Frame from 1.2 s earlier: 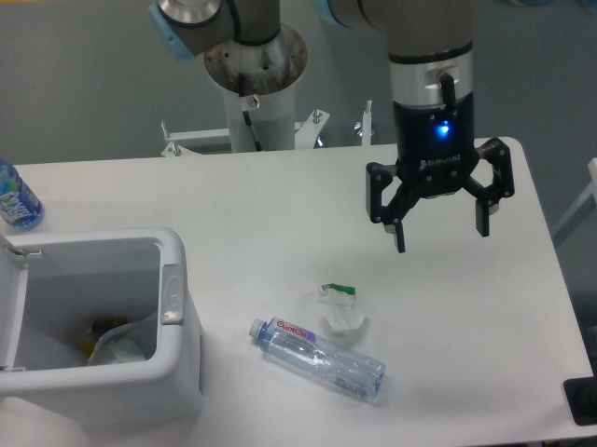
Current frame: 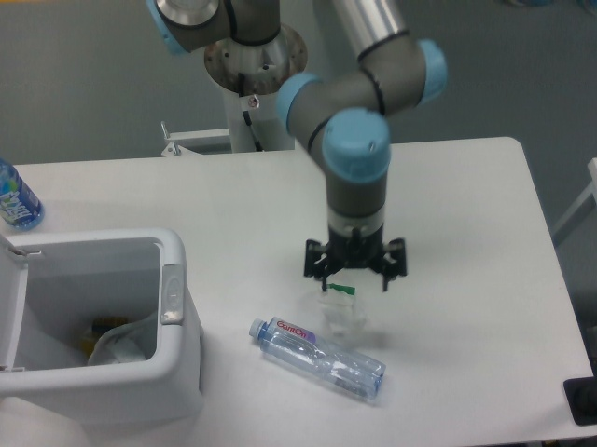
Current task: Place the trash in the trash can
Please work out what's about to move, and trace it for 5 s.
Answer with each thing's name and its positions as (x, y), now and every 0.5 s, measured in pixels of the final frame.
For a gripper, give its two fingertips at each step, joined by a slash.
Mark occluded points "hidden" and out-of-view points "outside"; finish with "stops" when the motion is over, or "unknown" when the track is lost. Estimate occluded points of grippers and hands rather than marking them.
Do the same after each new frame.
white and green crumpled wrapper: (341, 310) (341, 310) (346, 318) (352, 307) (266, 298) (180, 288) (94, 278) (123, 336) (125, 338) (127, 340) (129, 342)
gripper: (381, 284)/(326, 284) (356, 301)/(306, 299) (341, 305)/(337, 304) (352, 292)/(352, 292) (356, 275)/(356, 275) (283, 247)/(283, 247) (98, 245)/(97, 245) (164, 260)/(78, 245) (334, 273)/(270, 281) (424, 290)/(376, 314) (420, 319)/(379, 347)

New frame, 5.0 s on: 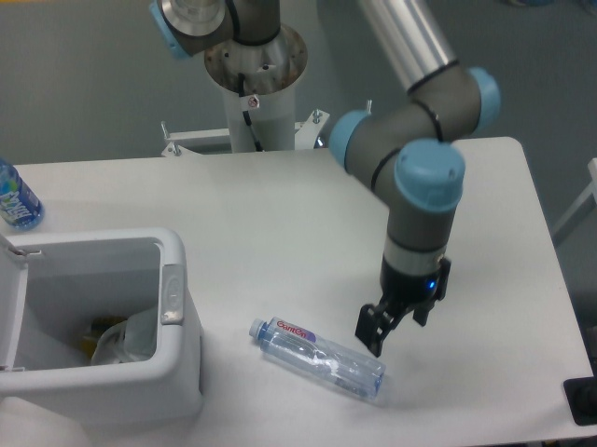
clear plastic water bottle: (320, 359) (320, 359) (320, 359) (322, 352) (326, 342) (332, 341) (332, 336) (324, 325) (317, 314) (169, 324) (121, 326)
gripper: (420, 319)/(379, 347) (393, 349)/(352, 379) (394, 365)/(354, 396) (385, 367)/(347, 396) (375, 375)/(350, 393) (375, 375)/(351, 393) (414, 389)/(390, 407) (439, 381)/(409, 400) (376, 337)/(331, 345) (199, 351)/(141, 350) (124, 352)/(22, 344)

